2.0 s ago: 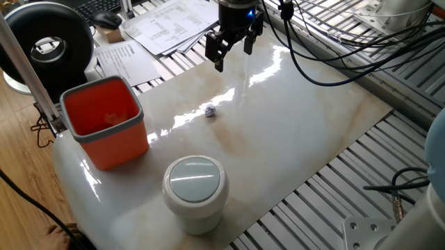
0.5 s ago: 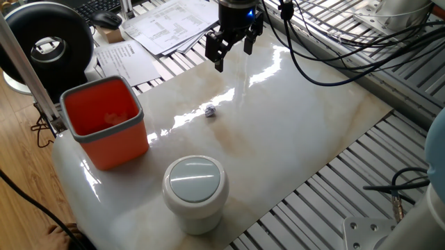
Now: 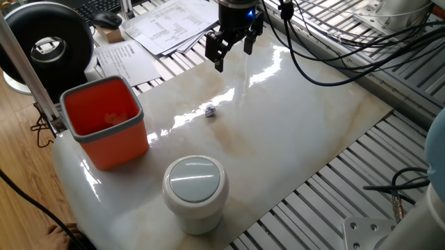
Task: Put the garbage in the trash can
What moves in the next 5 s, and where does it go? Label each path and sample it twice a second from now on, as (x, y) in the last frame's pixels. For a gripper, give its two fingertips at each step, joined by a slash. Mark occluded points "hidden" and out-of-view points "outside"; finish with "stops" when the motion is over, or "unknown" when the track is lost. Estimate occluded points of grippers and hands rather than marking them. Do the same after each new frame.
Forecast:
gripper: (219, 70)/(246, 55) (219, 70)/(246, 55) (230, 68)/(230, 68) (223, 71)/(223, 71) (221, 73)/(221, 73) (224, 75)/(225, 75) (215, 81)/(231, 71) (207, 87)/(226, 74) (205, 92)/(223, 79) (203, 99)/(220, 87) (201, 106)/(217, 94)

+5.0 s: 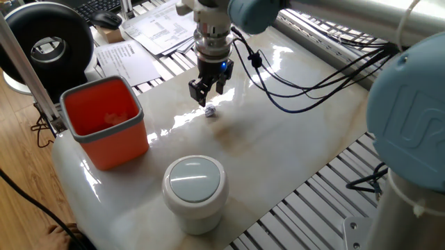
crumpled paper ball: (210, 111) (210, 111) (210, 111) (211, 110) (211, 107) (215, 98) (211, 105) (209, 115) (208, 128) (207, 141) (206, 149)
gripper: (201, 106)/(217, 94) (200, 111)/(216, 100) (203, 114)/(218, 103) (208, 109)/(208, 109) (210, 103)/(210, 103) (212, 95)/(212, 95) (209, 102)/(209, 102) (207, 111)/(207, 111) (207, 125)/(207, 125) (205, 137)/(205, 137) (204, 145)/(204, 145)

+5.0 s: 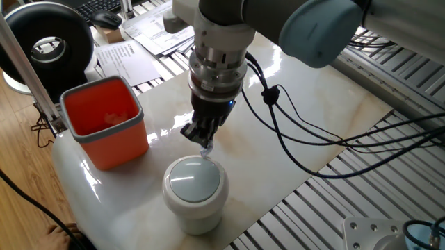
crumpled paper ball: (206, 149) (195, 160) (194, 165) (199, 163) (198, 168) (198, 168) (197, 178) (195, 194) hidden hidden hidden
gripper: (204, 144)/(205, 144) (195, 154)/(195, 154) (192, 160)/(194, 159) (188, 168)/(207, 152) (191, 165)/(208, 149) (192, 160)/(208, 146) (194, 161)/(209, 146) (197, 164)/(211, 148) (199, 159)/(213, 143) (220, 141)/(220, 140) (230, 128)/(230, 128)

